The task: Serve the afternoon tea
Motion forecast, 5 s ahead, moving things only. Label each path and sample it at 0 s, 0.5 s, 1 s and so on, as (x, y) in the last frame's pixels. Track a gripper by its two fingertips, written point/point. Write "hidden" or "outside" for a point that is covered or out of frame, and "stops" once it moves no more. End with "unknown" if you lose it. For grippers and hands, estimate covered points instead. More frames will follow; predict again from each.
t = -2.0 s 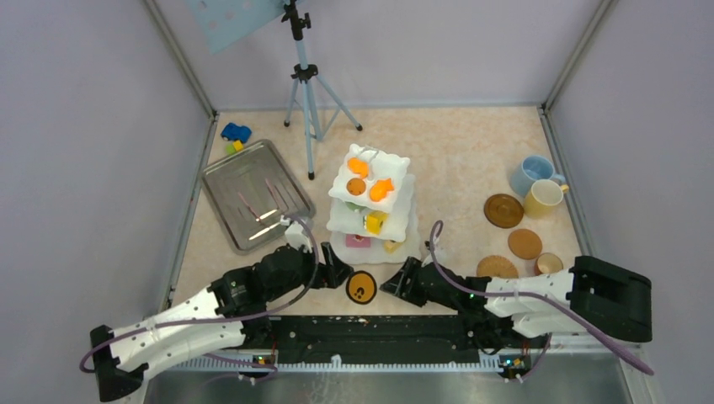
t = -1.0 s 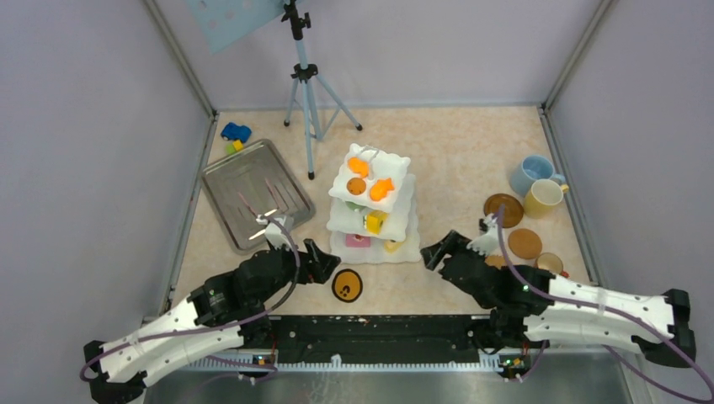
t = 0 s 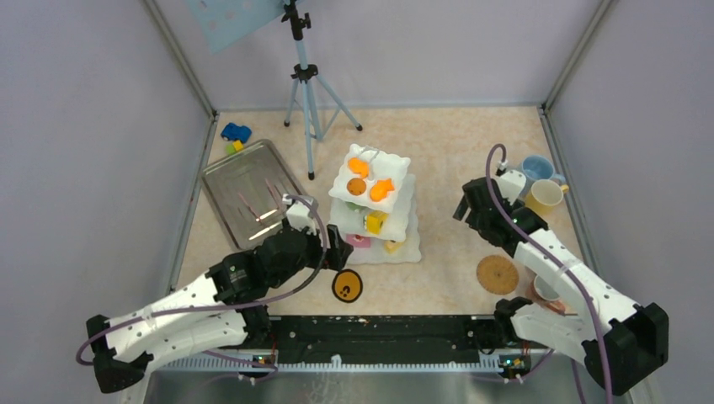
small brown cup: hidden hidden (549, 264) (549, 264) (549, 264) hidden (472, 246) hidden hidden hidden hidden
robot's left gripper: (321, 241)/(351, 247) (329, 243)/(359, 245) (330, 244)/(360, 246) (324, 239)/(354, 242) (319, 230)/(349, 240) (316, 228)/(346, 239) (307, 224)/(340, 230) (291, 226)/(322, 225) (254, 217)/(283, 213) (247, 221)/(275, 217) (248, 221)/(276, 217)
robot's right gripper: (466, 210)/(494, 222) (515, 217)/(538, 241) (536, 234)/(551, 261) (538, 241)/(547, 257) (547, 254)/(549, 257) (540, 222)/(541, 223) (453, 250)/(454, 250) (394, 293)/(394, 292) (330, 288)/(331, 287) (335, 289)/(336, 288) (334, 294)/(339, 286)

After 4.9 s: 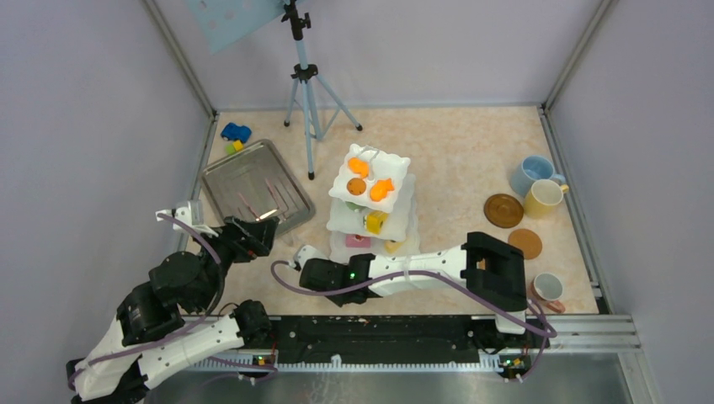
large woven coaster: hidden (498, 273) hidden (496, 273) (466, 268) (424, 281) (397, 287) stops
robot's left gripper: (248, 221)/(276, 217) (250, 221)/(278, 217) (264, 216)/(294, 214) (268, 216)/(298, 215) (269, 216)/(298, 215) (273, 217)/(303, 216) (273, 218)/(303, 216) (272, 218)/(302, 217) (274, 218)/(304, 217) (274, 219)/(303, 218) (281, 222)/(311, 224)
robot's right gripper: (335, 293)/(339, 287) (344, 265)/(358, 251) (463, 242)/(489, 252) (478, 252)/(501, 272) (454, 250)/(472, 264) (404, 274)/(422, 284) (379, 276)/(398, 284) (387, 264)/(415, 270) (455, 240)/(484, 256) (498, 201)/(523, 227) (521, 156)/(547, 178)

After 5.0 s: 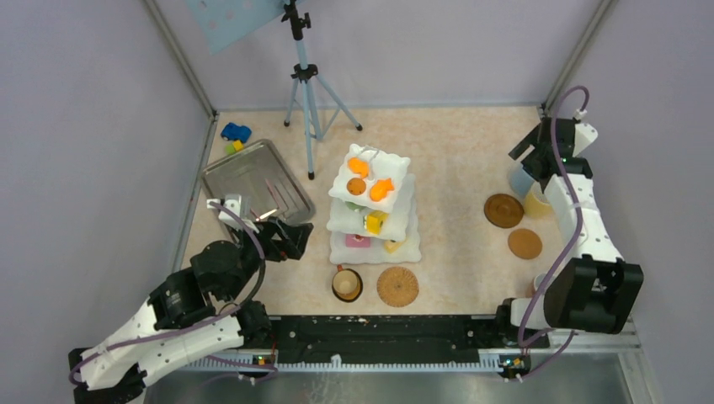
yellow mug: (543, 198) (543, 198) (544, 199) (507, 200) (460, 253) hidden hidden hidden hidden hidden hidden
robot's right gripper: (520, 156)/(547, 179) (529, 178)/(545, 188) (535, 191)/(536, 191) (511, 175)/(512, 175) (446, 262)/(447, 262) (390, 281)/(391, 280) (386, 287)/(387, 286) (398, 290)/(398, 289) (391, 286)/(391, 284) (390, 286)/(390, 285) (381, 298)/(394, 264)

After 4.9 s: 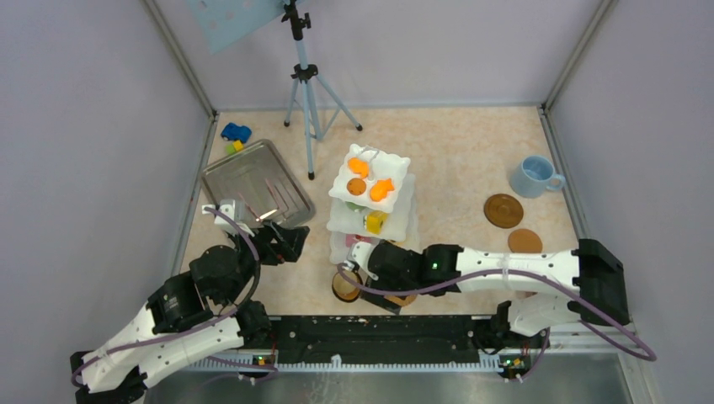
dark wooden coaster: (503, 210) (503, 210) (503, 210) (503, 210) (483, 199) (458, 187) stops
blue mug: (534, 176) (534, 176) (534, 176) (534, 176) (534, 176) (534, 176) (534, 176) (534, 177) (533, 178) (485, 172) (464, 176)
robot's right gripper: (383, 300)/(395, 267) (420, 219)/(456, 198) (484, 193)/(514, 207) (480, 198)/(506, 214) (466, 183)/(481, 193) (439, 181)/(451, 188) (474, 140)/(501, 148) (515, 156)/(538, 163) (520, 168)/(521, 169) (462, 153)/(463, 153) (449, 167)/(450, 167)

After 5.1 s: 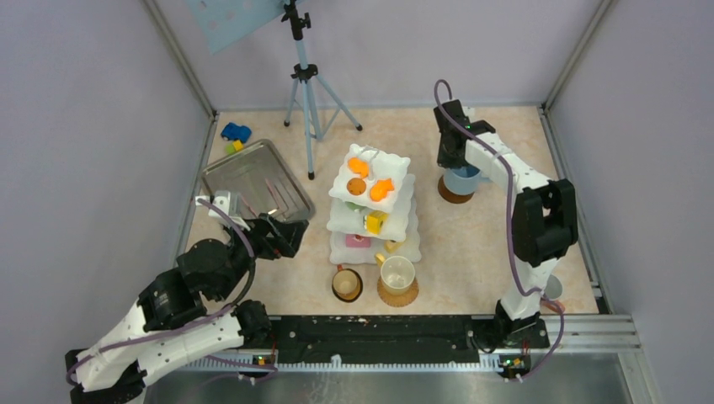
small cork coaster: hidden hidden hidden hidden (524, 243) (524, 243) (519, 242) (496, 236) (474, 230) (466, 228) (465, 228)
robot's right gripper: (448, 166)/(449, 166) (444, 172)/(445, 172) (445, 172)/(446, 172) (438, 173)/(450, 175) (482, 159)/(513, 162) (510, 217)/(530, 239) (504, 219)/(519, 241) (471, 217)/(485, 235) (446, 209)/(459, 223) (442, 207)/(458, 221) (514, 214)/(534, 240)

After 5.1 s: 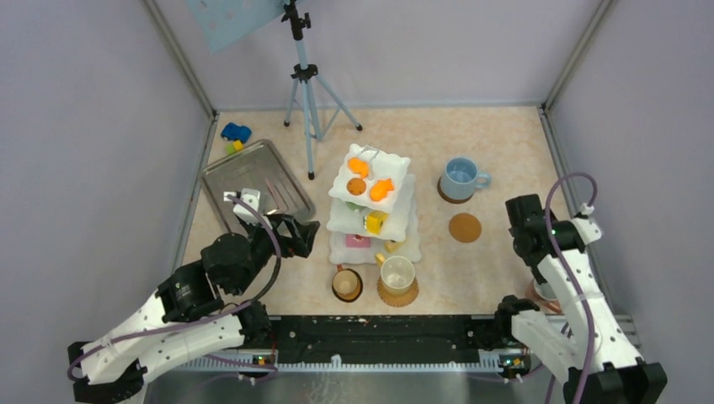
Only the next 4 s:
pink mug with white interior: (546, 290) (546, 290) (524, 266) (500, 239) (480, 219) (475, 218) (471, 216) stops
robot's left gripper: (285, 215)/(317, 222) (278, 217)/(310, 223) (278, 218)/(310, 223) (283, 217)/(314, 223) (283, 218)/(315, 224) (283, 218)/(314, 224) (283, 218)/(315, 224) (265, 197)/(299, 202) (207, 147)/(246, 158)
robot's right gripper: (527, 238)/(546, 270) (539, 259)/(549, 288) (533, 267)/(534, 268) (478, 217)/(479, 217) (463, 217)/(464, 217) (457, 214)/(458, 214) (451, 216)/(460, 215) (465, 169)/(501, 165) (572, 181)/(621, 172)

